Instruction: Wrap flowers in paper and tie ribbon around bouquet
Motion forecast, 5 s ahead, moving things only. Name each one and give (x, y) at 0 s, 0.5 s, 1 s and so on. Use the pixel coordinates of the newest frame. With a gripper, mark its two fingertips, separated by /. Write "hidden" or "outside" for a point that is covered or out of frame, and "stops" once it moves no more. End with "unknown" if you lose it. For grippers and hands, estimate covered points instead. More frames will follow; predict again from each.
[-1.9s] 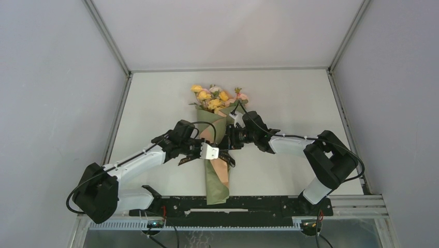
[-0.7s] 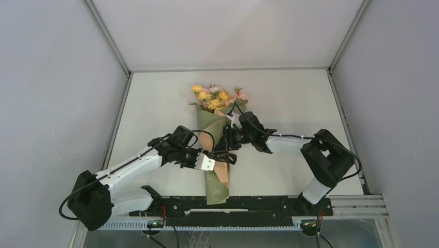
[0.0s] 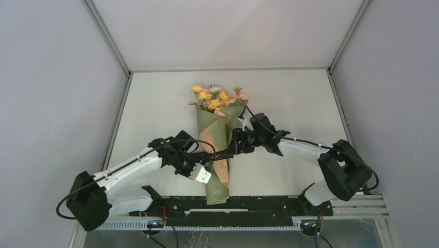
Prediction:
robot's left gripper: (194, 173)/(194, 173) (197, 179)/(197, 179) (197, 169)/(193, 179) (196, 142)/(192, 160) (192, 158)/(190, 165) (192, 150)/(192, 150) (199, 130)/(199, 130) (197, 131)/(197, 131) (197, 118)/(191, 135) (184, 132)/(179, 151) (191, 142)/(191, 145)
robot's right gripper: (225, 153)/(233, 152) (228, 155)/(228, 155) (228, 155)/(228, 155) (227, 155)/(227, 155) (227, 155)/(227, 155) (226, 159)/(226, 159) (231, 170)/(231, 170) (234, 178)/(234, 178) (232, 174)/(237, 173) (235, 160)/(241, 159) (224, 156)/(226, 155)

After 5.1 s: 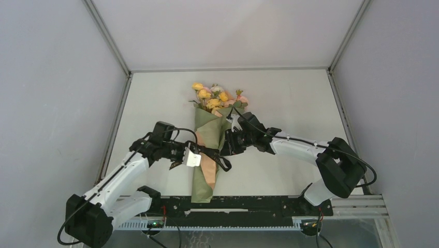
robot's left gripper: (193, 151)/(192, 155) (194, 143)/(193, 150) (194, 141)/(194, 145) (190, 154)/(190, 154) (179, 169)/(179, 169) (180, 174)/(180, 174) (180, 176)/(180, 176) (183, 140)/(179, 158) (185, 145)/(185, 145) (194, 134)/(194, 134) (195, 131)/(195, 131)
robot's right gripper: (220, 155)/(223, 154) (220, 154)/(222, 154) (220, 155)/(222, 154) (217, 156)/(219, 155) (216, 153)/(223, 151) (217, 150)/(225, 149) (218, 149)/(218, 149) (218, 151)/(218, 151) (218, 155)/(218, 155) (224, 168)/(224, 168) (227, 176)/(227, 176)

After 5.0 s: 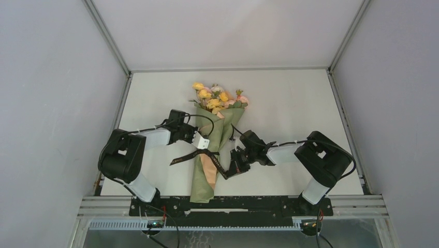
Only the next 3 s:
robot's left gripper: (195, 131)/(195, 131) (196, 129)/(196, 129) (196, 128)/(196, 128) (196, 128)/(196, 128) (196, 128)/(196, 128) (198, 127)/(191, 143) (192, 137)/(188, 157)
robot's right gripper: (227, 176)/(227, 176) (228, 180)/(228, 180) (229, 183)/(229, 183) (230, 184)/(230, 184) (230, 185)/(230, 185) (233, 179)/(239, 178) (249, 143)/(262, 143)

